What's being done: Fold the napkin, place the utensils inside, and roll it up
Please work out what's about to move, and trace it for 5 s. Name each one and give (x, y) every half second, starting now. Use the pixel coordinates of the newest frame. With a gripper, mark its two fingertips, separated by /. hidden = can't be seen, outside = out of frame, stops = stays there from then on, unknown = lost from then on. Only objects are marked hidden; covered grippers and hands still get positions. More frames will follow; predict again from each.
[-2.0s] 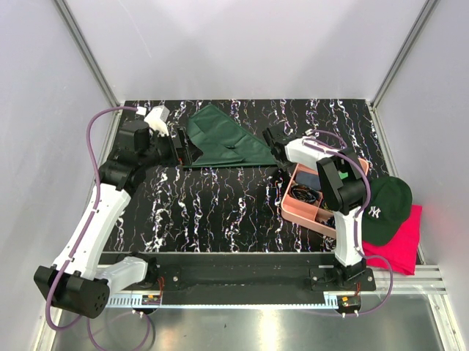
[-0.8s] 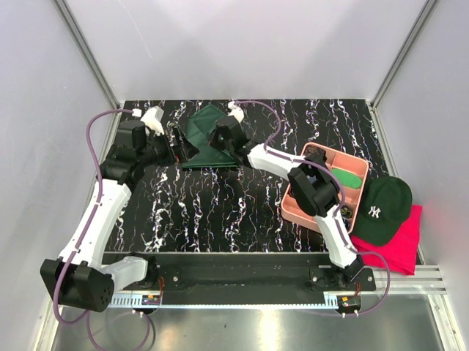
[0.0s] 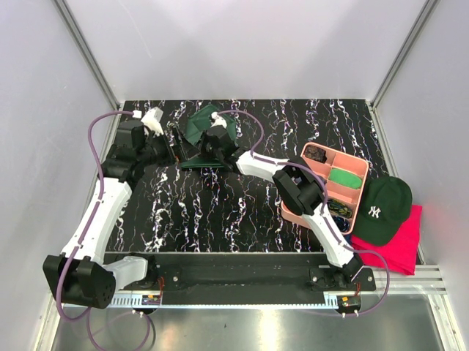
dark green napkin: (210, 138) (210, 138) (210, 139) (210, 139) (210, 139) (211, 140) (219, 151) (229, 168) (230, 172) stops
left gripper: (199, 151)/(183, 164) (198, 151)/(183, 163) (196, 151)/(181, 162) (193, 151)/(178, 162) (193, 151)/(178, 162) (193, 153)/(178, 164) (195, 168)/(182, 179) (200, 188)/(190, 198) (204, 190)/(194, 200) (204, 190)/(195, 199) (202, 189)/(196, 196)
right gripper: (198, 148)/(200, 152) (194, 144)/(198, 155) (214, 148)/(221, 158) (233, 153)/(241, 162) (230, 162)/(236, 168) (232, 166)/(236, 170) (240, 178)/(243, 182) (252, 197)/(255, 200) (253, 200)/(256, 204) (253, 199)/(256, 204) (253, 196)/(257, 203)

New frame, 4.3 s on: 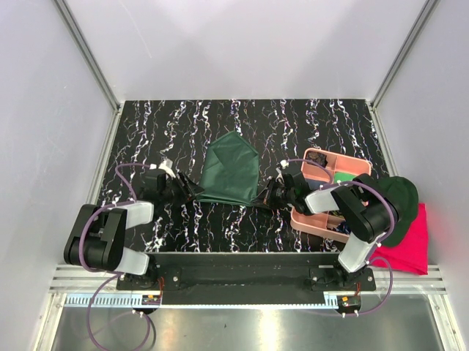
dark green napkin: (230, 172) (230, 172) (231, 171) (231, 171) (229, 171) (229, 171) (229, 171) (229, 171) (228, 172) (225, 176) (223, 181)
left gripper: (204, 190)/(195, 200) (203, 189)/(196, 197) (201, 188)/(197, 193) (200, 186)/(198, 189) (198, 185)/(196, 188) (197, 185)/(195, 188) (196, 184)/(194, 187) (197, 184)/(194, 188) (198, 184)/(195, 189) (192, 181)/(181, 191) (189, 187)/(178, 199)
right gripper: (253, 200)/(256, 204) (253, 197)/(257, 203) (253, 193)/(258, 203) (248, 188)/(257, 203) (238, 189)/(249, 205) (214, 188)/(224, 201) (206, 189)/(219, 195) (207, 195)/(217, 198) (209, 199)/(216, 202) (211, 203)/(216, 206) (217, 205)/(221, 207)

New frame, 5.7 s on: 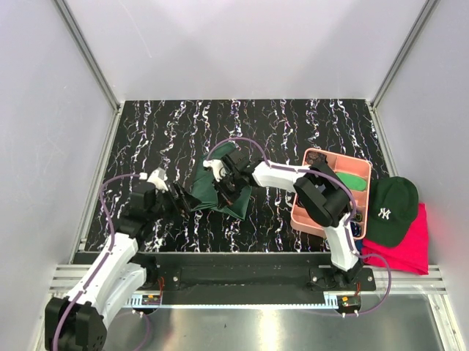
left gripper: (201, 202)/(187, 214) (214, 206)/(199, 217) (218, 202)/(203, 213) (215, 195)/(201, 206) (212, 191)/(197, 202) (206, 191)/(193, 203) (201, 195)/(192, 205) (199, 196)/(192, 204) (198, 196)/(193, 202) stops
right gripper: (228, 204)/(232, 203) (230, 202)/(233, 201) (230, 202)/(234, 200) (230, 202)/(233, 200) (229, 202)/(233, 200) (229, 201)/(233, 200) (229, 201)/(233, 199) (230, 200)/(233, 198) (230, 199)/(234, 197) (232, 207)/(239, 204) (231, 219)/(241, 219)

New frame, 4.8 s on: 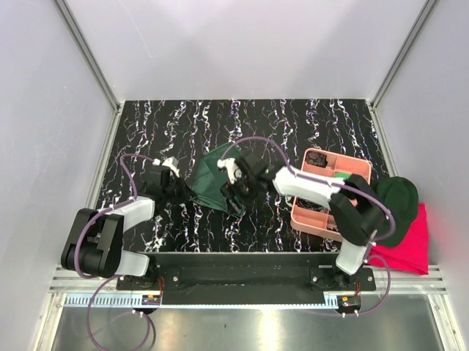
right gripper: (234, 215)/(243, 211) (228, 222)/(238, 226) (222, 218)/(232, 224) (222, 218)/(232, 224) (237, 214)/(244, 214) (242, 214)/(250, 211) (229, 208)/(241, 209) (203, 198)/(219, 203) (201, 195)/(222, 201) (203, 200)/(219, 205) (215, 221)/(228, 227)

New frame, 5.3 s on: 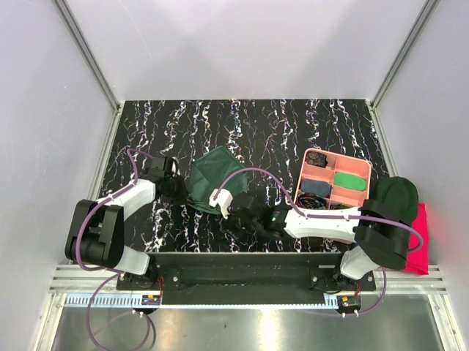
right gripper: (225, 228)/(238, 236) (234, 222)/(242, 228) (233, 222)/(241, 229) (234, 220)/(241, 227) (238, 215)/(243, 217) (239, 214)/(244, 216) (233, 214)/(239, 217) (214, 215)/(226, 220) (203, 211)/(218, 216) (204, 213)/(215, 217) (207, 217)/(213, 219)

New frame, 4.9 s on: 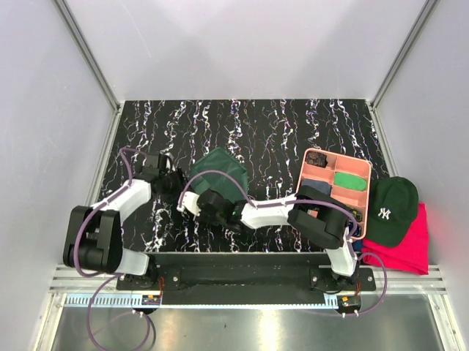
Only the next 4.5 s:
dark green napkin: (218, 184) (218, 193) (218, 195) (217, 195) (217, 194) (215, 194) (215, 192) (215, 193) (216, 196) (216, 198)
left gripper: (191, 193)/(185, 200) (188, 200)/(180, 211) (194, 202)/(183, 215) (195, 208)/(185, 218) (193, 212)/(186, 219) (190, 213)/(186, 218) (189, 212)/(185, 216) (189, 210)/(184, 216) (191, 203)/(181, 214) (193, 204)/(182, 216)
right gripper: (204, 215)/(212, 218) (212, 220)/(217, 220) (218, 217)/(222, 215) (218, 214)/(222, 212) (217, 217)/(223, 215) (214, 225)/(224, 225) (205, 210)/(222, 215) (208, 218)/(218, 220) (211, 222)/(216, 222) (217, 216)/(221, 214)

